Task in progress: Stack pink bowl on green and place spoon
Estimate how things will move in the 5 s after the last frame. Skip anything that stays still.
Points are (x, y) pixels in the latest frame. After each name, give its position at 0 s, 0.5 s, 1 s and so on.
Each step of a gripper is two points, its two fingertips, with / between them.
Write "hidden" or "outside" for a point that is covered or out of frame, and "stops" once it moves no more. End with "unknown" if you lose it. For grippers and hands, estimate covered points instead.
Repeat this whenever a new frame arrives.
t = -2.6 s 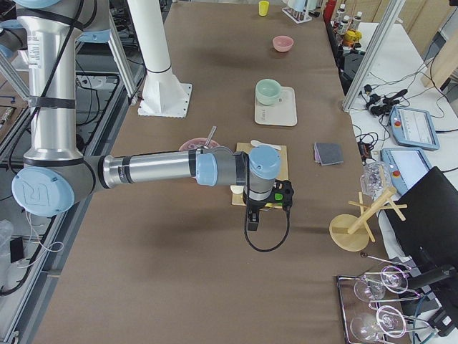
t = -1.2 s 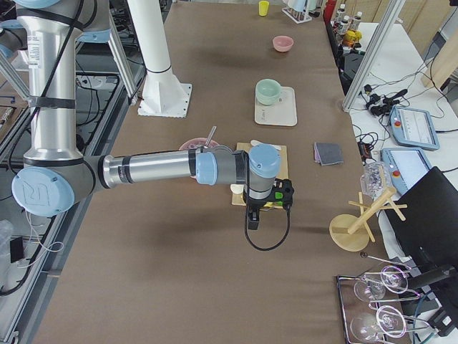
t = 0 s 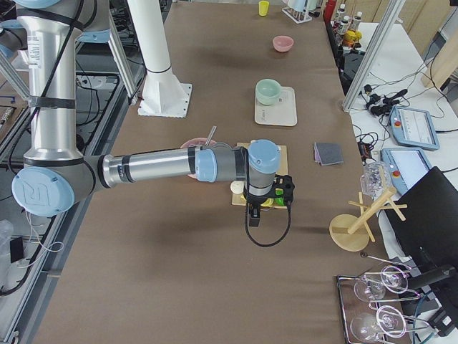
robot's left gripper: outside outside outside outside outside (272, 3)/(270, 8) (281, 16)/(279, 22) (284, 29)/(284, 36) (281, 35)/(280, 41) stops

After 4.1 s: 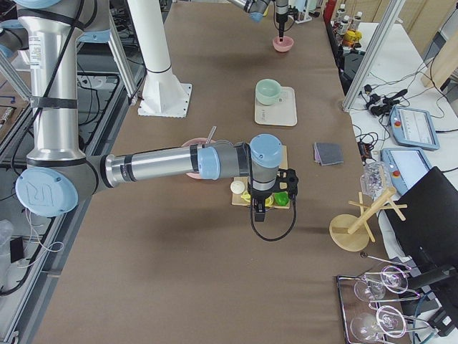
small pink bowl: (283, 44) (283, 44) (283, 44) (282, 44) (280, 44) (280, 44) (280, 44) (280, 44) (280, 44) (283, 41) (287, 35)
robot's left gripper: (280, 35)/(279, 42) (278, 38)/(277, 42) (278, 36)/(277, 40) (278, 37)/(278, 40) (279, 38)/(279, 38) (280, 30)/(280, 30) (281, 28)/(281, 28) (278, 32)/(278, 37) (275, 36)/(275, 40) (275, 38)/(275, 38) (279, 28)/(279, 28)
robot's right gripper: (257, 193)/(258, 217) (257, 193)/(258, 217) (257, 193)/(258, 217) (257, 194)/(258, 217) (257, 193)/(258, 217) (258, 193)/(259, 217) (258, 191)/(259, 215) (258, 192)/(258, 216) (258, 192)/(258, 216) (258, 191)/(259, 215) (266, 178)/(267, 201)

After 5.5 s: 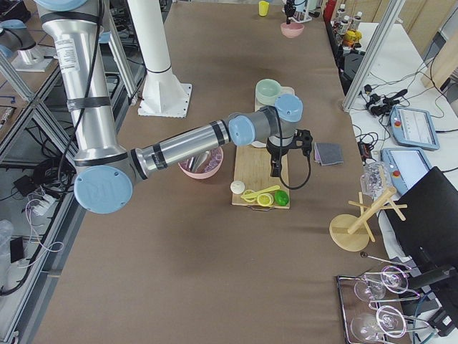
small pink bowl: (292, 29) (291, 38) (290, 46) (289, 53) (287, 57) (286, 61) (285, 62) (282, 67) (276, 76) (273, 81) (269, 86)
white spoon: (264, 145) (264, 145) (264, 145) (264, 145) (264, 145) (264, 145) (267, 143) (272, 138) (274, 133) stops
robot's left gripper: (286, 25)/(287, 25) (286, 32)/(287, 32) (285, 40)/(285, 40) (281, 49)/(282, 50) (279, 55)/(279, 55) (277, 57)/(278, 57) (278, 57)/(278, 57) (275, 61)/(275, 61) (267, 73)/(267, 73) stops
robot's right gripper: (272, 153)/(273, 173) (276, 134)/(275, 150) (279, 135)/(277, 150) (272, 137)/(270, 151) (270, 140)/(268, 153) (270, 144)/(268, 154) (272, 146)/(272, 149) (279, 138)/(278, 141) (280, 135)/(280, 138) stops

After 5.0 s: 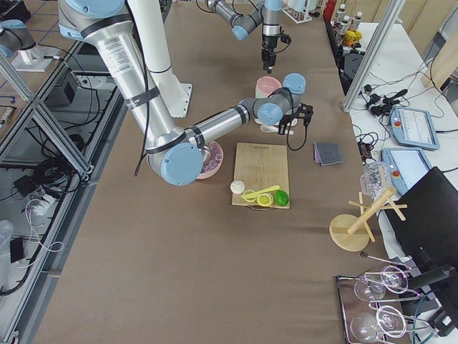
white spoon: (275, 130) (276, 113) (278, 96) (279, 79) (275, 79) (275, 83) (275, 87) (275, 90) hidden hidden hidden
robot's left gripper: (264, 72)/(267, 75) (273, 56)/(280, 60) (274, 43)/(279, 46) (273, 42)/(278, 45) (273, 42)/(278, 45) (273, 42)/(278, 46) (274, 43)/(279, 46) (280, 24)/(284, 26) outside/(284, 1) outside outside
robot's right gripper: (280, 132)/(280, 134) (286, 110)/(285, 113) (289, 86)/(289, 88) (287, 80)/(286, 83) (281, 80)/(280, 82) (280, 82)/(279, 86) (283, 75)/(278, 89) (281, 82)/(278, 97) (276, 116)/(278, 130) (255, 172)/(259, 190) (234, 199)/(234, 222)

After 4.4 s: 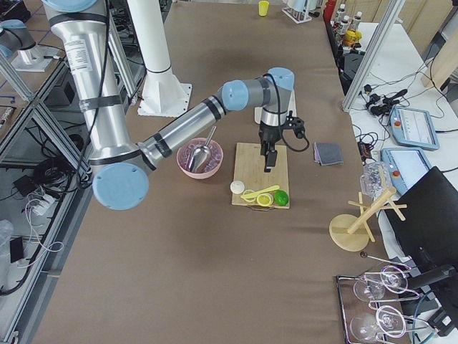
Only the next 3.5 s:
robot's right gripper: (262, 158)/(266, 174) (237, 194)/(238, 216) (231, 211)/(230, 235) (233, 215)/(231, 241) (233, 213)/(230, 238) stops

